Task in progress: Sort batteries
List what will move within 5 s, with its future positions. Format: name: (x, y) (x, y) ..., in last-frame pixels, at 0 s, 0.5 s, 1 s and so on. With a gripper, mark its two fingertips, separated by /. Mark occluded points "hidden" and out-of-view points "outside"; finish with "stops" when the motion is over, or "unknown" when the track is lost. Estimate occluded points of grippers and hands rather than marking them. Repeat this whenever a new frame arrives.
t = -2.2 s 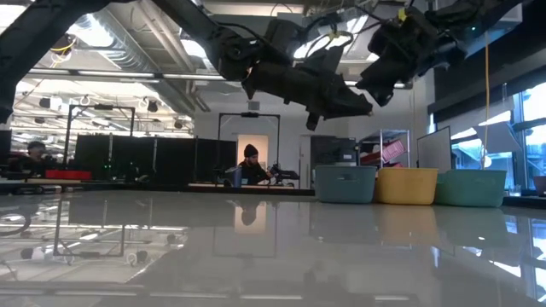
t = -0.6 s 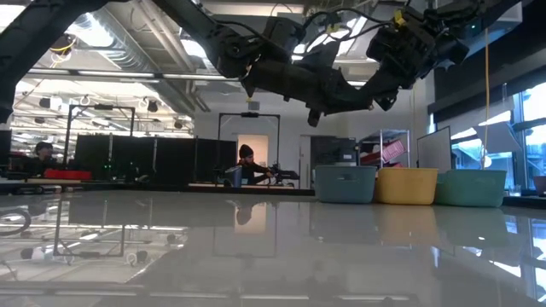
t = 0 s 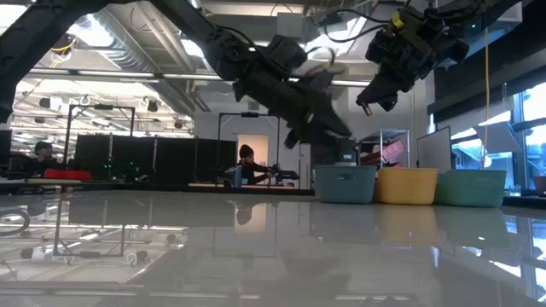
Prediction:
small black and copper battery: (366, 108) (377, 140) (384, 159) hidden hidden hidden hidden hidden hidden hidden hidden
robot's left gripper: (342, 142)/(349, 133) (294, 159)/(302, 148) (214, 157)/(221, 157) (196, 162)/(202, 164) (205, 111)/(212, 112) (188, 112)/(196, 112) (148, 125)/(162, 125) (109, 141)/(124, 144) (126, 147)/(135, 147) (105, 162)/(103, 164) (106, 168)/(98, 169)
robot's right gripper: (359, 99)/(358, 100) (379, 127)/(379, 128) (383, 157)/(384, 158) (386, 164)/(386, 165) (386, 164)/(386, 165) (385, 164)/(387, 166) (383, 162)/(385, 165) (372, 154)/(374, 156) (372, 153)/(374, 156) stops

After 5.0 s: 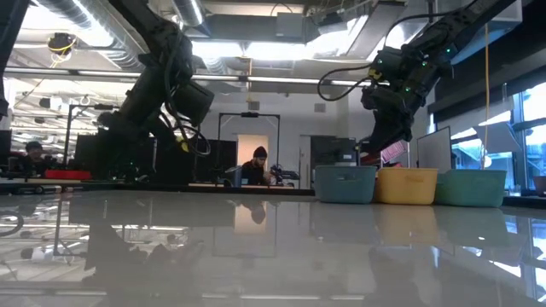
robot's left gripper: (106, 168)/(98, 169) (84, 166)/(69, 173) (61, 177)/(38, 183) (63, 184)/(40, 188) (66, 182)/(42, 187) (60, 183)/(39, 187) (48, 187)/(26, 188) (47, 189)/(24, 191) (45, 189)/(28, 191) (44, 189)/(28, 191) (47, 186)/(31, 188)

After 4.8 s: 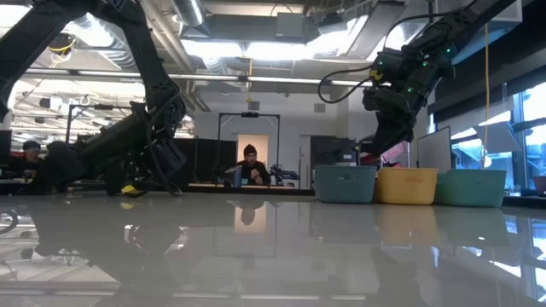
black and copper battery: hidden hidden hidden hidden (258, 115) (284, 77) (294, 60) (304, 43) (306, 44) (330, 69) (392, 128)
robot's left gripper: (44, 187)/(28, 189) (58, 185)/(45, 187) (74, 179)/(67, 178) (149, 177)/(156, 166) (250, 133)/(256, 110) (284, 92)/(287, 64) (296, 73)/(297, 46) (306, 59)/(305, 29) (308, 61)/(309, 32) (295, 85)/(298, 60) (286, 106)/(291, 82)
robot's right gripper: (372, 153)/(374, 155) (372, 152)/(374, 155) (367, 148)/(368, 151) (364, 145)/(365, 149) (354, 113)/(351, 119) (323, 72)/(317, 75) (315, 52)/(301, 58) (303, 42)/(294, 46) (299, 41)/(298, 42) (319, 64)/(318, 64) (395, 134)/(396, 135)

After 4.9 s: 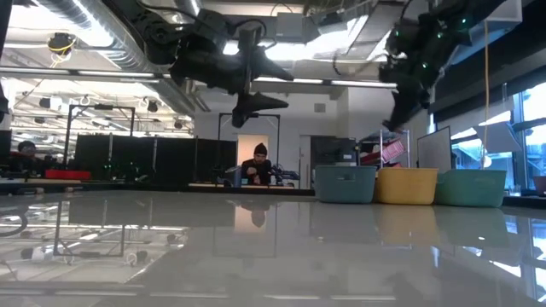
robot's left gripper: (287, 104)/(292, 81) (284, 111)/(289, 88) (283, 114)/(288, 92) (282, 115)/(288, 92) (281, 115)/(287, 93) (246, 110)/(254, 91) (181, 118)/(185, 115) (127, 152)/(121, 155) (112, 167)/(99, 166) (88, 177)/(73, 178) (93, 180)/(76, 182)
robot's right gripper: (385, 127)/(386, 128) (434, 163)/(437, 163) (453, 184)/(455, 185) (452, 191)/(456, 192) (444, 182)/(455, 185) (413, 137)/(421, 140) (392, 119)/(398, 124) stops

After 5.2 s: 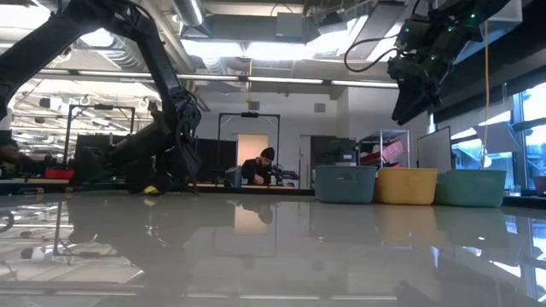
robot's left gripper: (92, 181)/(74, 184) (93, 186)/(73, 186) (88, 180)/(68, 181) (96, 164)/(96, 168) (90, 165)/(92, 166) (86, 176)/(86, 176) (89, 178)/(89, 178) (45, 166)/(44, 166) (33, 171)/(21, 176) (48, 183)/(26, 186) (27, 188)/outside
robot's right gripper: (393, 119)/(398, 124) (393, 118)/(398, 124) (392, 118)/(397, 124) (386, 114)/(391, 120) (382, 111)/(387, 118) stops

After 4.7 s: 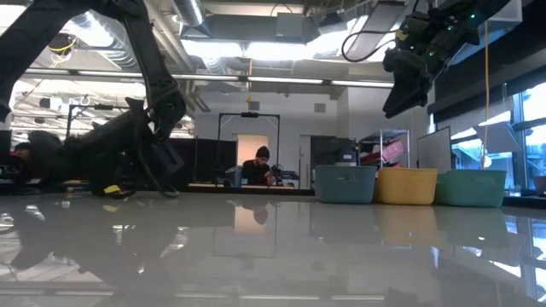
robot's left gripper: (41, 186)/(17, 184) (31, 187)/(2, 186) outside (63, 181)/(62, 181) (39, 149)/(46, 150) outside (4, 163)/(7, 166) outside outside outside outside
robot's right gripper: (383, 110)/(386, 117) (384, 110)/(386, 117) (385, 111)/(388, 118) (384, 110)/(387, 117) (381, 107)/(384, 115) (381, 107)/(384, 114) (379, 105)/(382, 113) (378, 105)/(381, 112) (377, 104)/(380, 112) (375, 102)/(378, 110) (367, 96)/(371, 105)

